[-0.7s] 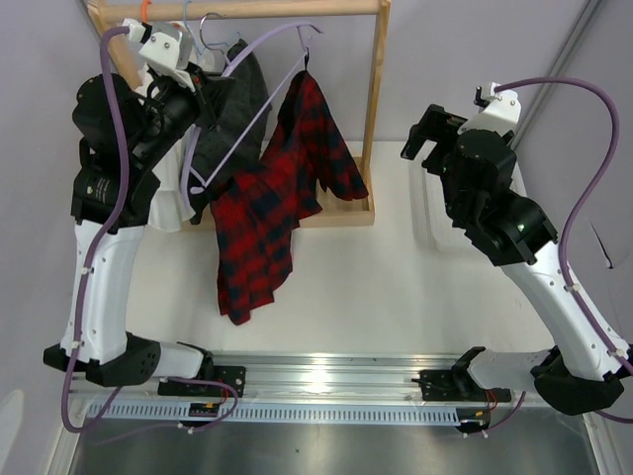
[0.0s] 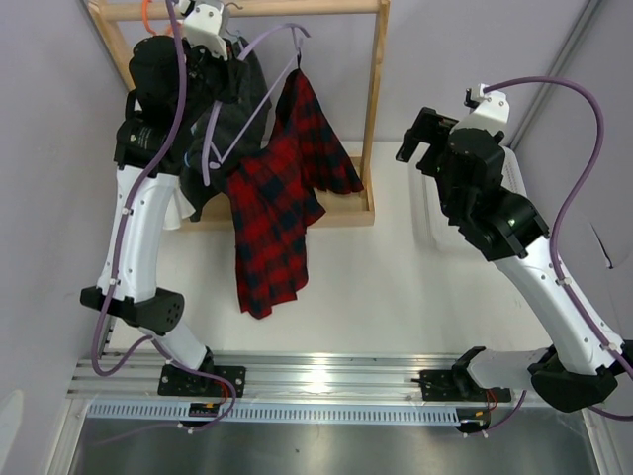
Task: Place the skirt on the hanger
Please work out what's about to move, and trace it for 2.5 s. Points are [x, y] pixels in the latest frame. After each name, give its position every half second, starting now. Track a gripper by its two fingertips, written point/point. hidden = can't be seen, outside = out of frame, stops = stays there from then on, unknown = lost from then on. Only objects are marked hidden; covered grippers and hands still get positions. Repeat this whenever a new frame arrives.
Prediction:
red plaid skirt: [285, 188] [289, 179] [294, 173] [294, 179] stops
purple clip hanger: [247, 90] [255, 78] [259, 73] [260, 82] [259, 87] [259, 88]
robot's left gripper: [242, 62]/[243, 62] [251, 50]/[253, 51] [253, 45]/[255, 46] [250, 54]/[262, 57] [224, 66]/[252, 74] [220, 187]/[245, 197]
robot's right gripper: [409, 132]/[452, 144] [407, 134]/[450, 145] [407, 138]/[449, 149] [401, 146]/[442, 156] [404, 154]/[442, 164] [396, 196]/[432, 203]

